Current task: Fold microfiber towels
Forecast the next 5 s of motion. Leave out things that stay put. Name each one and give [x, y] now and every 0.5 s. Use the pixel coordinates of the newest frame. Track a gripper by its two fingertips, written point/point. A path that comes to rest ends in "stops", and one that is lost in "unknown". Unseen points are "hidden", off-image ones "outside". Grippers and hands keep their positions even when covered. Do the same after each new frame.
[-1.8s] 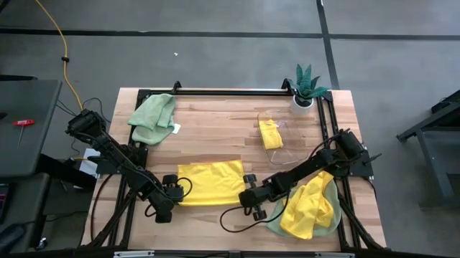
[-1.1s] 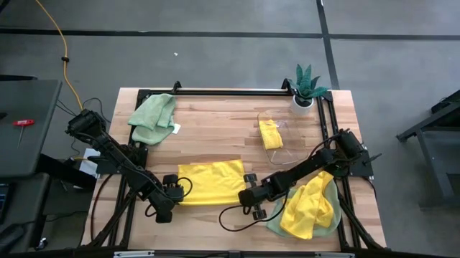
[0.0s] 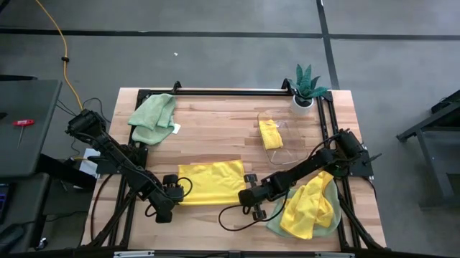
yellow microfiber towel: [211, 183] [211, 183] [213, 187] [213, 192] [212, 195] [211, 194] [210, 192] [209, 190] [208, 188] [208, 186] [209, 179]
robot's left gripper: [178, 204]/[178, 204] [178, 204]/[178, 204] [178, 205]/[178, 205] [178, 219]/[178, 219] [178, 204]/[178, 204] [178, 201]/[178, 201] [180, 198]/[180, 198] [180, 192]/[180, 192] [180, 188]/[180, 188] [179, 185]/[179, 185] [177, 177]/[177, 177]
robot's right gripper: [245, 202]/[245, 202] [245, 202]/[245, 202] [246, 205]/[246, 205] [248, 210]/[248, 210] [245, 202]/[245, 202] [242, 198]/[242, 198] [241, 199]/[241, 199] [238, 192]/[238, 192] [237, 187]/[237, 187] [236, 183]/[236, 183] [240, 170]/[240, 170]

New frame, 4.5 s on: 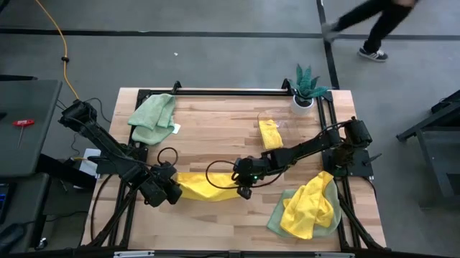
yellow microfiber towel: [208, 186] [209, 179] [209, 176] [209, 175] [209, 175] [210, 175] [210, 175] [211, 175] [211, 175] [212, 174] [214, 172]
robot's left gripper: [179, 185]/[179, 185] [177, 177]/[177, 177] [176, 177]/[176, 177] [175, 176]/[175, 176] [171, 175]/[173, 176] [163, 168]/[169, 173] [165, 161]/[171, 167] [179, 166]/[181, 176] [187, 177]/[187, 188] [187, 175]/[187, 185] [190, 167]/[188, 177]
robot's right gripper: [236, 183]/[236, 183] [240, 170]/[240, 170] [239, 166]/[239, 166] [238, 162]/[238, 162] [239, 162]/[240, 161] [236, 165]/[243, 157] [234, 161]/[242, 153] [225, 153]/[231, 143] [228, 162]/[232, 151] [231, 173]/[234, 162] [235, 184]/[237, 173]

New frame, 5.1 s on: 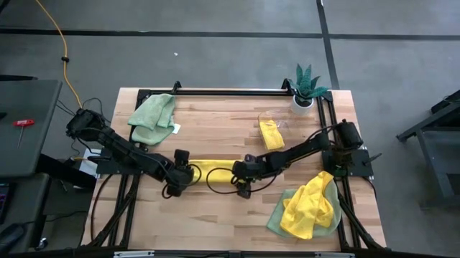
yellow microfiber towel: [214, 171] [211, 174] [210, 174] [210, 174] [211, 174] [211, 174] [211, 175] [211, 176] [210, 181] [208, 186] [208, 186]
robot's left gripper: [189, 168]/[187, 178] [185, 171]/[183, 182] [181, 159]/[182, 169] [183, 176]/[182, 186] [184, 182]/[183, 192] [183, 182]/[182, 192] [181, 183]/[180, 193] [180, 183]/[179, 188] [177, 187]/[177, 188] [173, 194]/[173, 194] [174, 189]/[174, 189]
robot's right gripper: [235, 186]/[238, 175] [234, 184]/[237, 173] [231, 177]/[233, 166] [235, 184]/[235, 172] [237, 191]/[236, 179] [241, 193]/[240, 182] [241, 194]/[241, 183] [242, 186]/[242, 185] [242, 189]/[242, 189] [241, 200]/[241, 200] [238, 194]/[238, 194]

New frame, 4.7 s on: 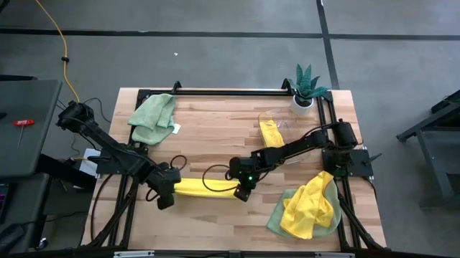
yellow microfiber towel: [207, 188] [208, 188] [210, 200] [213, 199] [214, 204] [214, 209] [213, 213] [212, 207] [211, 200] [212, 195] [211, 193]
robot's left gripper: [173, 192]/[173, 192] [174, 192]/[174, 192] [173, 216]/[173, 216] [181, 207]/[181, 207] [179, 217]/[179, 217] [184, 206]/[184, 206] [180, 215]/[180, 215] [180, 214]/[180, 214] [180, 208]/[180, 208] [181, 204]/[181, 204] [182, 208]/[182, 208]
robot's right gripper: [240, 198]/[240, 198] [240, 196]/[240, 196] [244, 210]/[244, 210] [245, 203]/[245, 203] [249, 215]/[249, 215] [247, 207]/[247, 207] [249, 217]/[249, 217] [248, 219]/[248, 219] [247, 209]/[247, 209] [246, 199]/[246, 199] [245, 202]/[245, 202]

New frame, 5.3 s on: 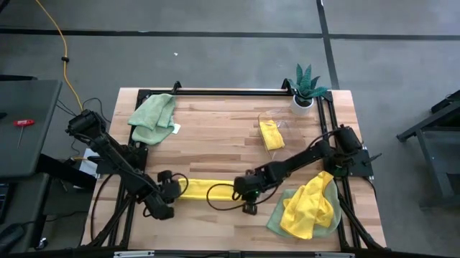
yellow microfiber towel: [210, 190] [209, 198] [211, 200] [210, 202] [209, 204] stops
robot's left gripper: [176, 197]/[176, 197] [176, 205]/[176, 205] [176, 208]/[176, 208] [173, 211]/[173, 211] [172, 212]/[172, 212] [173, 211]/[173, 211] [173, 211]/[172, 213] [175, 207]/[170, 217] [186, 200]/[185, 206] [179, 201]/[178, 202] [172, 193]/[172, 193]
robot's right gripper: [243, 200]/[243, 200] [244, 208]/[244, 208] [244, 210]/[244, 210] [244, 210]/[244, 209] [243, 212]/[241, 203] [227, 207]/[227, 206] [229, 207]/[229, 207] stops

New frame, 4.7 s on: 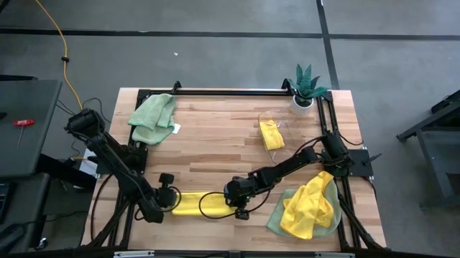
robot's left gripper: [174, 200]/[174, 200] [173, 194]/[173, 194] [179, 205]/[176, 213] [181, 209]/[176, 219] [179, 209]/[175, 216] [177, 211]/[177, 211] [174, 217]/[174, 217] [175, 222]/[175, 222] [180, 218]/[180, 218] [183, 214]/[183, 214] [186, 212]/[186, 212]
robot's right gripper: [230, 207]/[230, 207] [231, 207]/[231, 207] [231, 207]/[231, 207] [231, 207]/[231, 207] [231, 207]/[231, 207] [233, 210]/[233, 210] [235, 208]/[235, 208] [238, 208]/[234, 202] [242, 213]/[236, 202] [245, 205]/[245, 204] [251, 215]/[251, 215]

